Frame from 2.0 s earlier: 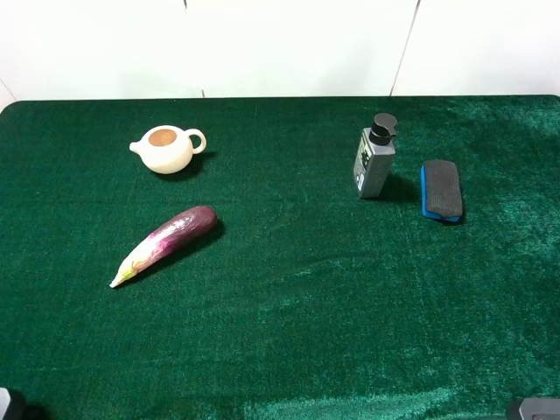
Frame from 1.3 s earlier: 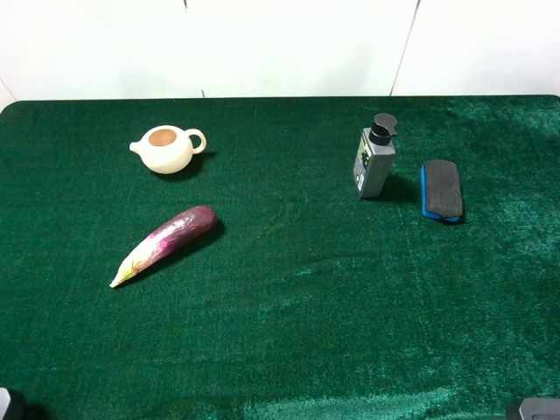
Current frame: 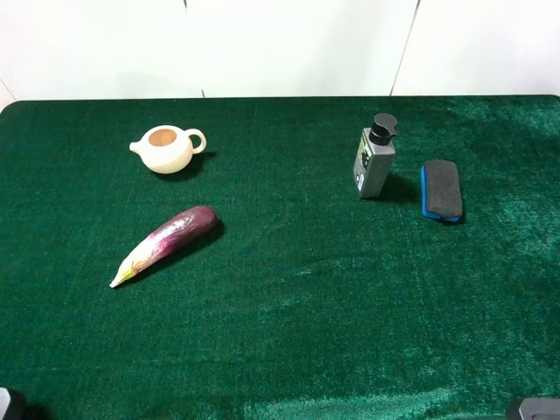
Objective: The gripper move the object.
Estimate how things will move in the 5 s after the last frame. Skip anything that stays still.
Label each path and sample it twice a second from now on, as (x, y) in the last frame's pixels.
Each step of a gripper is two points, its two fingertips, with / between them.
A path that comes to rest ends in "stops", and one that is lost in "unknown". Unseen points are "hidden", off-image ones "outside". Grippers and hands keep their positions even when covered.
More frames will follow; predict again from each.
black robot gripper: outside outside (502, 122)/(558, 132) (458, 141)/(532, 149) (436, 156)/(503, 164) (425, 169)/(488, 175) (413, 181)/(472, 187) (409, 187)/(466, 192) (409, 186)/(465, 191) (411, 190)/(464, 193) (418, 190)/(464, 191)

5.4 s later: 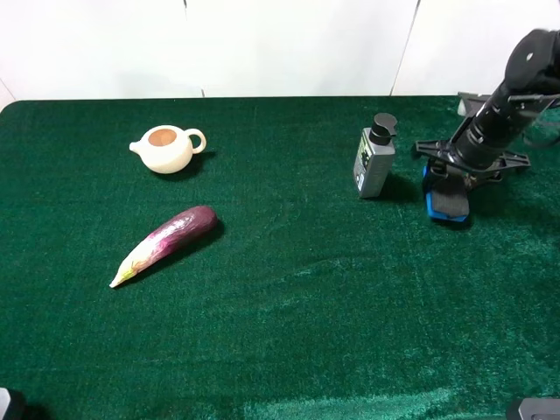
black and blue eraser: (446, 190) (464, 171) (494, 152) (511, 135) (466, 128) (397, 148) (325, 183) (256, 227) (232, 234) (229, 240) (249, 239)
black robot gripper: (424, 191)/(463, 190) (440, 171)/(484, 170) (466, 152)/(517, 149) (476, 136)/(534, 130) (429, 130)/(491, 120) (360, 150)/(422, 138) (290, 184)/(348, 170) (223, 226)/(276, 216) (204, 234)/(253, 228) (204, 241)/(251, 236) (226, 238)/(271, 233)

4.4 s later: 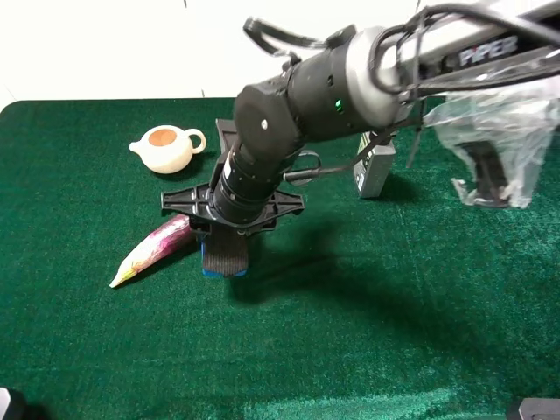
black and blue eraser: (225, 241) (248, 239) (253, 240) stops
black robot gripper: (199, 241)/(246, 236) (224, 238)/(269, 233) (229, 239)/(275, 234) (215, 241)/(283, 232) (221, 240)/(293, 227) (225, 209)/(305, 189) (277, 187)/(357, 161) (367, 139)/(450, 111) outside outside outside

